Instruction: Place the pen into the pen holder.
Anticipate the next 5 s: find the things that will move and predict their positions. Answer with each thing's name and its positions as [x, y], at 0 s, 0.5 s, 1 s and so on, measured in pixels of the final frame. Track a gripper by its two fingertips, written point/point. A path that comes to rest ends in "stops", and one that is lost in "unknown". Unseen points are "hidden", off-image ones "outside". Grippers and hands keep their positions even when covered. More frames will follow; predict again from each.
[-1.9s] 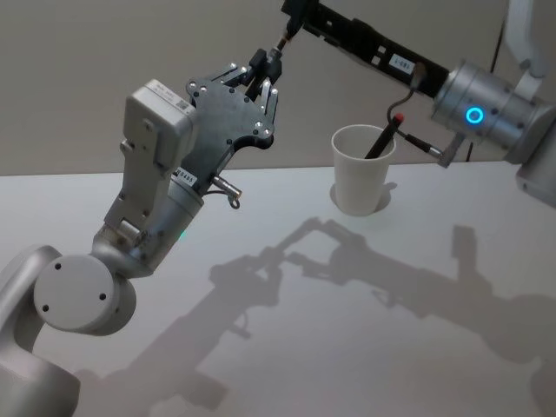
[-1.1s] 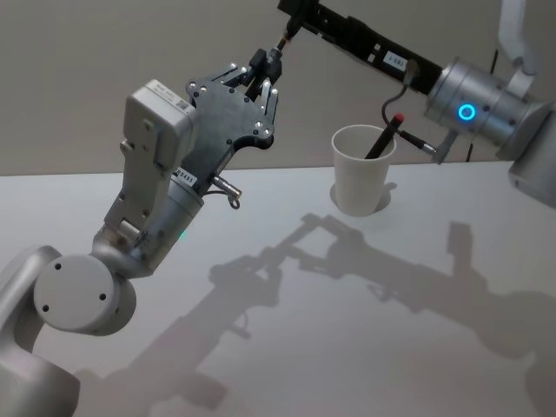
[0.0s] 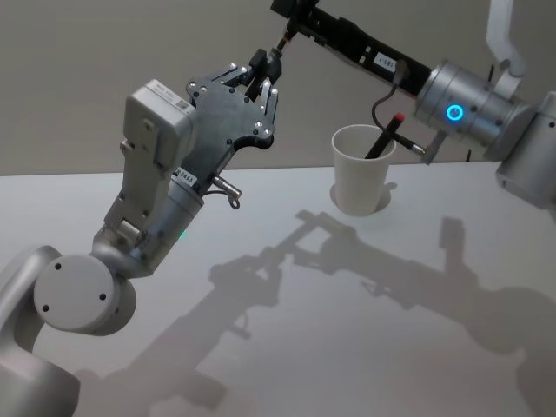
robot's left gripper: [264, 58]/[273, 64] [264, 58]/[273, 64] [264, 58]/[273, 64] [264, 58]/[273, 64] [264, 58]/[273, 64] [264, 58]/[273, 64] [264, 58]/[273, 64] [264, 58]/[273, 64] [264, 58]/[273, 64] [258, 51]/[283, 67] [243, 41]/[298, 76]
robot's right gripper: outside/[299, 17] outside/[304, 16] outside/[311, 21] outside/[301, 28] outside/[298, 24] outside/[293, 17] [286, 2]/[290, 10] stops

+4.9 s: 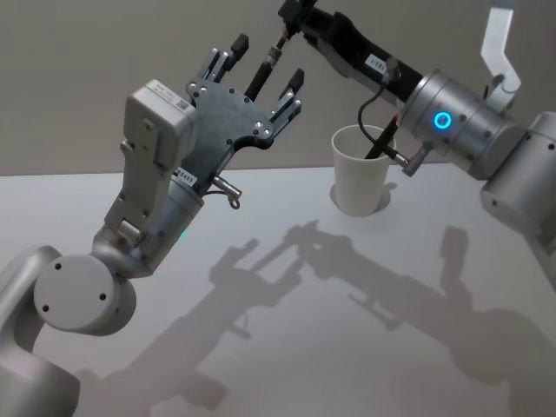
black pen: [276, 50] [283, 45] [320, 44] [376, 39] [418, 36] [406, 38] [392, 48] [379, 74] [368, 114] [350, 155] [344, 157]
robot's right gripper: [287, 4]/[290, 9] outside/[297, 2] outside/[335, 1] outside outside outside [385, 14]/[393, 11] [369, 46]/[376, 44] [361, 76]/[370, 73] [348, 88]/[376, 76] [344, 88]/[390, 69]

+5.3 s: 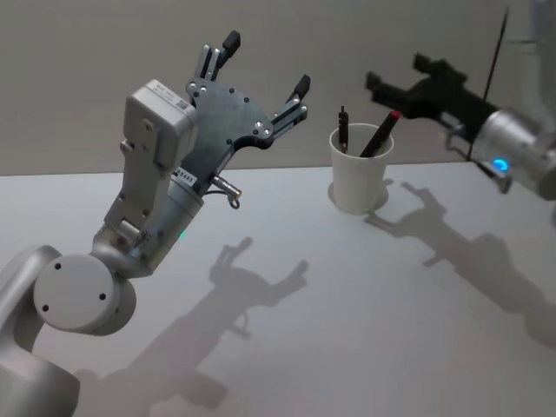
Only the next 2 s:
robot's left gripper: [238, 38]/[303, 80] [238, 44]/[302, 85] [235, 108]/[293, 139] [231, 146]/[286, 175] [230, 146]/[286, 175]
robot's right gripper: [373, 74]/[420, 56] [400, 68]/[448, 49] [402, 101]/[452, 81] [408, 138]/[460, 118] [418, 171]/[474, 151]

